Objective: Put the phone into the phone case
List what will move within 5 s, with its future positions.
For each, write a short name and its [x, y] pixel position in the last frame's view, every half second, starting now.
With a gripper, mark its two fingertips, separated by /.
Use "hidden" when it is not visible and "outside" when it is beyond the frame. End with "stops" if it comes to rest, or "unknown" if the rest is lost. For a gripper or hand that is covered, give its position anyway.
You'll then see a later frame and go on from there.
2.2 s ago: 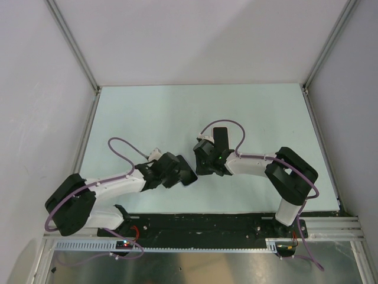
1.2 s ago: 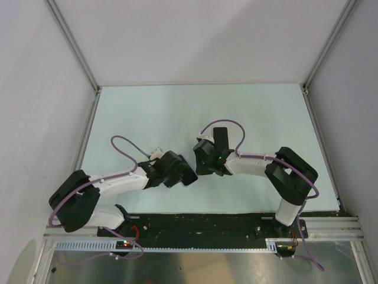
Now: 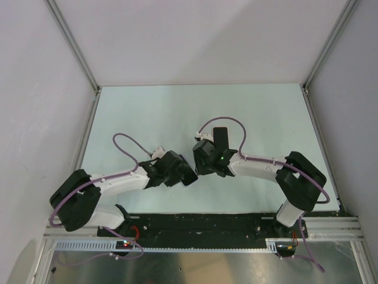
black phone in lilac case: [184, 170] [184, 170] [184, 170] [184, 170] [184, 170] [184, 170] [184, 170] [184, 170] [184, 170] [187, 179] [187, 180]
robot's left gripper: [180, 180]/[182, 179] [176, 178]/[179, 176] [172, 173]/[173, 172] [172, 173]/[173, 172] [169, 168]/[170, 167] [167, 167]/[167, 167] [166, 167]/[166, 166] [165, 154]/[167, 153] [171, 154]/[171, 154] [171, 170]/[171, 170] [166, 174]/[168, 173]
robot's right gripper: [196, 170]/[202, 169] [194, 174]/[199, 172] [183, 179]/[187, 177] [182, 180]/[184, 179] [183, 181]/[185, 180] [183, 182]/[183, 182] [183, 182]/[183, 182] [183, 182]/[183, 182] [188, 173]/[188, 173] [187, 165]/[191, 164] [184, 172]/[187, 171]

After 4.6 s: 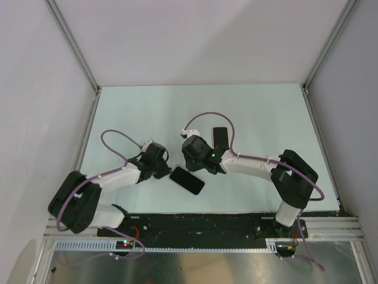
robot's left gripper: [170, 171]/[171, 171] [166, 175]/[168, 174] [168, 174]/[170, 173] [170, 174]/[170, 174] [170, 175]/[171, 175] [170, 176]/[171, 176] [172, 173]/[172, 173] [173, 171]/[175, 170] [167, 177]/[170, 175] [167, 179]/[170, 177] [172, 176]/[173, 176]
robot's right gripper: [187, 166]/[190, 165] [184, 172]/[187, 171] [191, 174]/[193, 172] [193, 174]/[196, 173] stops

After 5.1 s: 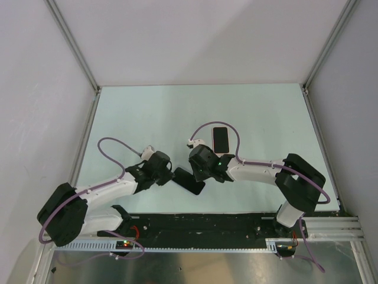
black phone in lilac case: [188, 181] [188, 181] [188, 181] [188, 181] [188, 181] [190, 180] [192, 178] [194, 178] stops

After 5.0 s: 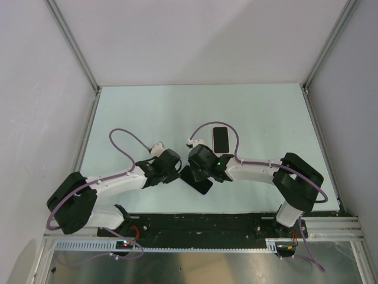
robot's left gripper: [176, 176]/[178, 174] [177, 175]/[178, 175] [178, 175]/[178, 175] [178, 175]/[178, 175] [183, 168]/[183, 168] [179, 171]/[179, 171] [176, 169]/[176, 169] [178, 172]/[178, 172] [182, 180]/[182, 180] [172, 171]/[172, 171] [160, 167]/[160, 167]
robot's right gripper: [193, 176]/[196, 175] [193, 175]/[196, 174] [194, 175]/[196, 174] [194, 175]/[196, 174] [195, 176]/[197, 175] [198, 174]/[202, 173] [219, 188]/[220, 188] [213, 188]/[214, 188] [220, 178]/[223, 179] [200, 174]/[206, 172] [181, 184]/[184, 182]

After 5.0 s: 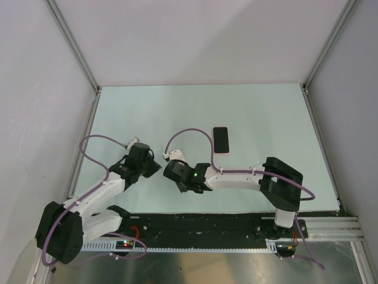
robot's left gripper: [160, 167]/[160, 167] [159, 166]/[159, 166] [159, 166]/[159, 166] [159, 167]/[159, 167] [160, 167]/[160, 167] [160, 167]/[160, 167] [160, 167]/[160, 167] [160, 167]/[160, 167] [173, 183]/[173, 183] [183, 167]/[185, 166] [183, 171]/[186, 170]
robot's right gripper: [181, 184]/[184, 182] [183, 183]/[185, 182] [185, 183]/[186, 182] [185, 183]/[186, 183] [185, 184]/[186, 183] [186, 184]/[186, 184] [184, 183]/[184, 183] [183, 182]/[184, 181] [197, 155]/[199, 155] [205, 163]/[206, 162] [216, 165]/[219, 165]

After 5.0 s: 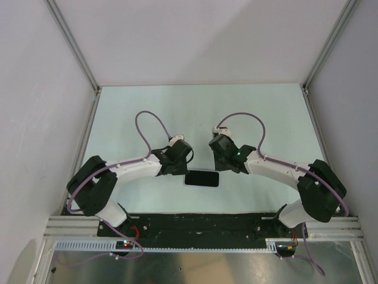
robot's left gripper: [183, 171]/[186, 171] [185, 171]/[186, 171] [185, 171]/[186, 171] [184, 172]/[186, 171] [184, 173]/[186, 172] [185, 174]/[186, 174] [185, 175]/[185, 175] [185, 174]/[186, 173] [173, 169]/[178, 167] [164, 161]/[170, 157] [163, 161]/[170, 157]
robot's right gripper: [217, 166]/[220, 165] [219, 172]/[222, 171] [220, 180]/[223, 180] [219, 178]/[223, 177] [217, 179]/[221, 179] [215, 180]/[219, 179] [215, 180]/[219, 179] [214, 181]/[219, 180] [199, 171]/[212, 164] [196, 182]/[202, 166] [201, 187]/[206, 170]

